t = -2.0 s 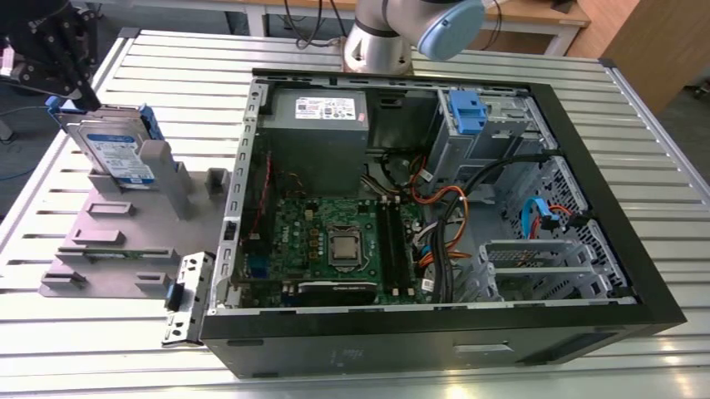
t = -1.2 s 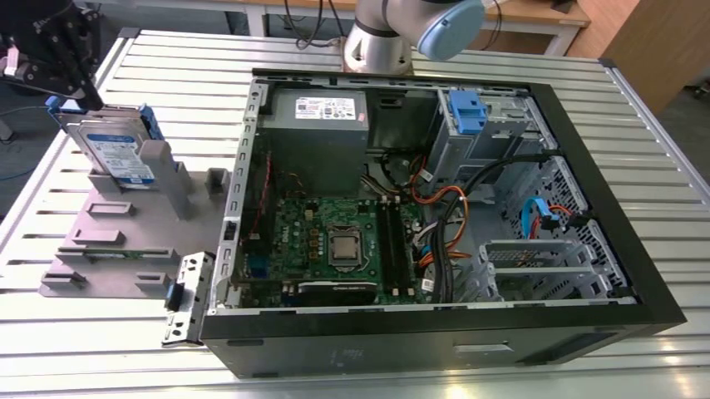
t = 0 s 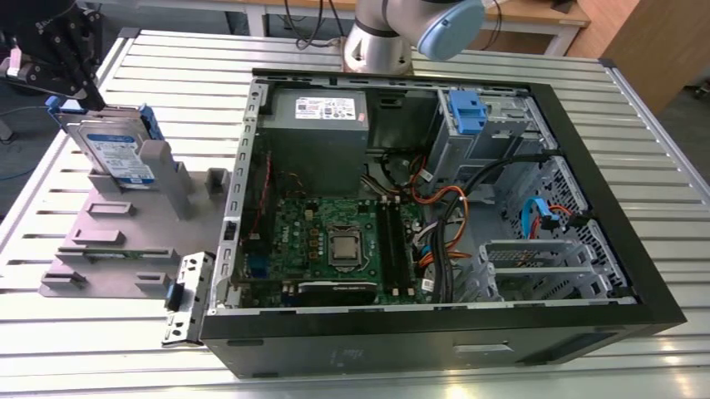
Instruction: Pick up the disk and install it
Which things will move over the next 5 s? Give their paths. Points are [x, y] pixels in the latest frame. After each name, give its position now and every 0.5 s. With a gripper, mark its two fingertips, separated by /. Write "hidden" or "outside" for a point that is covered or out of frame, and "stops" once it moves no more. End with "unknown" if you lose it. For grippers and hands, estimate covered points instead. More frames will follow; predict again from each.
black robot gripper: [98, 110]/[100, 107] [98, 110]/[100, 107] [98, 110]/[100, 107] [98, 110]/[100, 107] [90, 116]/[104, 100] [87, 120]/[106, 96] [85, 122]/[109, 94] [89, 128]/[111, 100] [92, 134]/[113, 105] [95, 139]/[116, 109] [96, 142]/[117, 112]

